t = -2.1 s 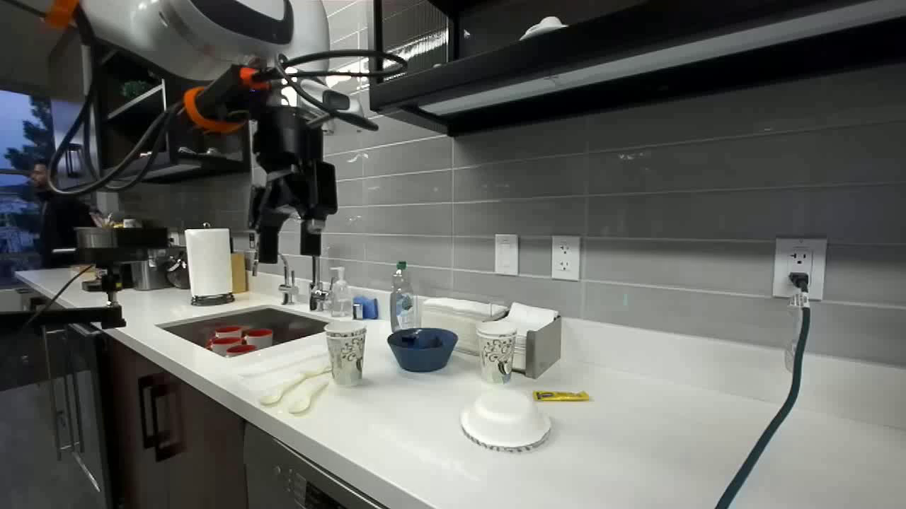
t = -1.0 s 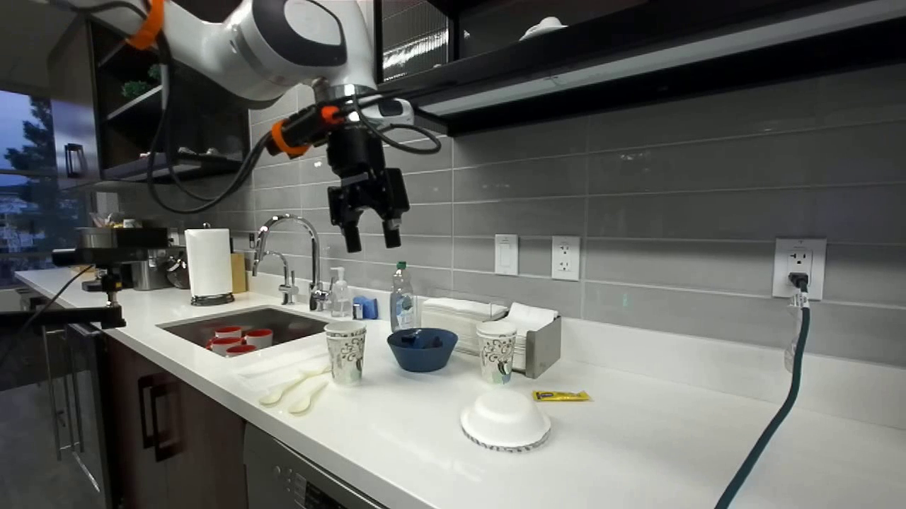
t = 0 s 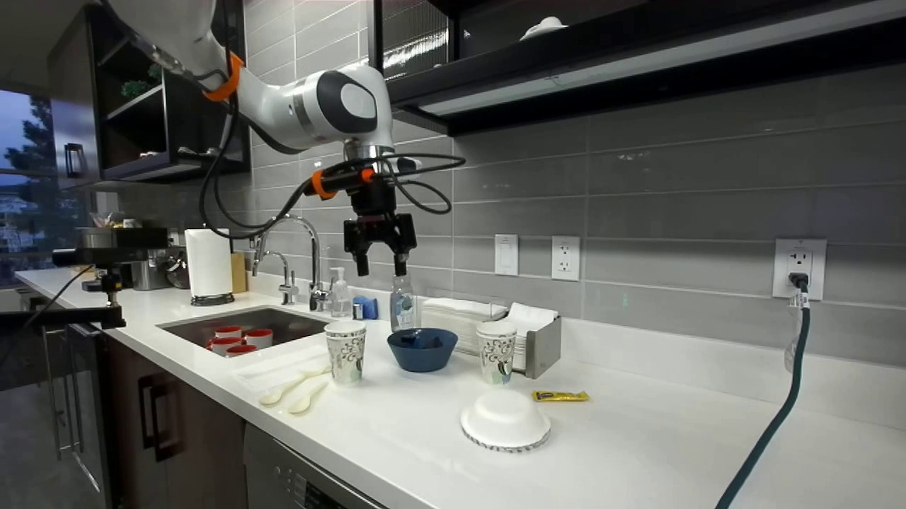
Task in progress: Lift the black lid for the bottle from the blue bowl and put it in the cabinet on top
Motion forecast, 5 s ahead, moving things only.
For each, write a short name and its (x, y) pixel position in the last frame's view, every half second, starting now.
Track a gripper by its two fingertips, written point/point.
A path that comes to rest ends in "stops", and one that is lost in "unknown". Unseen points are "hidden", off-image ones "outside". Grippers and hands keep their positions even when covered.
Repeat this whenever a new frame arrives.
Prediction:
black bottle lid: (432, 346) (432, 346) (432, 346) (432, 346) (432, 346) (432, 346) (432, 346) (431, 344) (424, 323) (416, 303) (417, 285)
gripper: (402, 274)/(367, 275) (410, 303)/(378, 298) (431, 315)/(401, 308) (433, 315)/(404, 306) (444, 322)/(418, 313) (449, 340)/(424, 330) (441, 351)/(425, 344) (431, 347)/(426, 345) (419, 312)/(415, 310) (412, 293)/(408, 291) (408, 289)/(404, 287)

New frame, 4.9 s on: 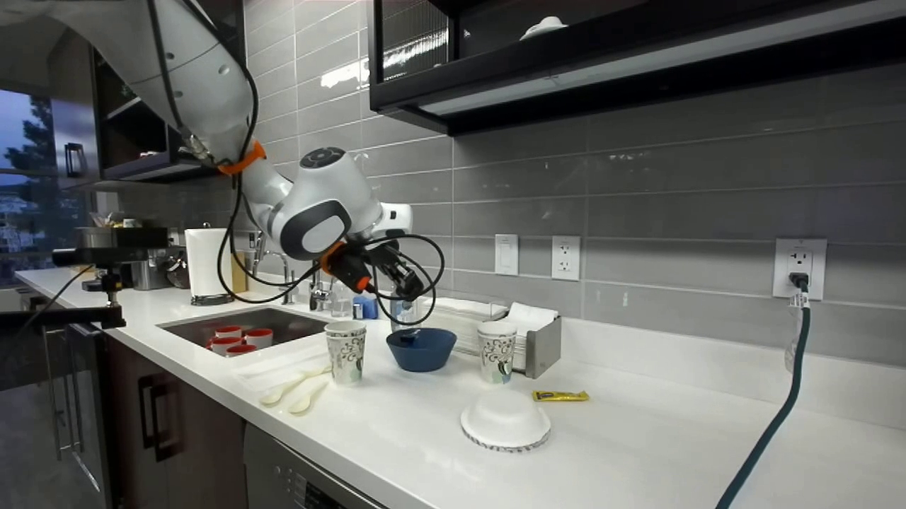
black bottle lid: (411, 288) (459, 261) (492, 184) (501, 117) (500, 73) hidden hidden hidden hidden hidden (481, 42)
gripper: (406, 290)/(403, 287) (451, 277)/(448, 274) (494, 195)/(490, 192) (489, 128)/(486, 126) (499, 80)/(494, 79) outside outside outside outside (488, 12)/(481, 13) (491, 35)/(484, 36)

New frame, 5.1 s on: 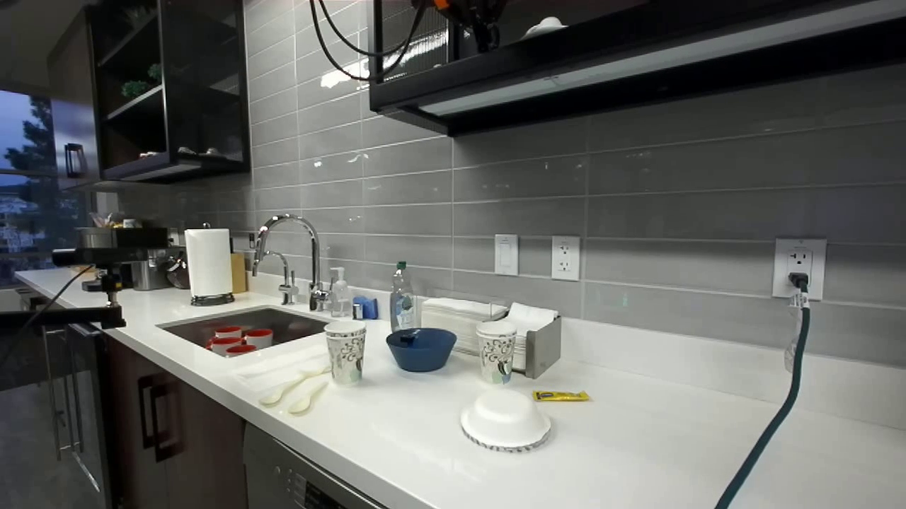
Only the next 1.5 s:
gripper: (490, 39)/(483, 41) (496, 42)/(469, 47) (478, 8)/(431, 15) outside

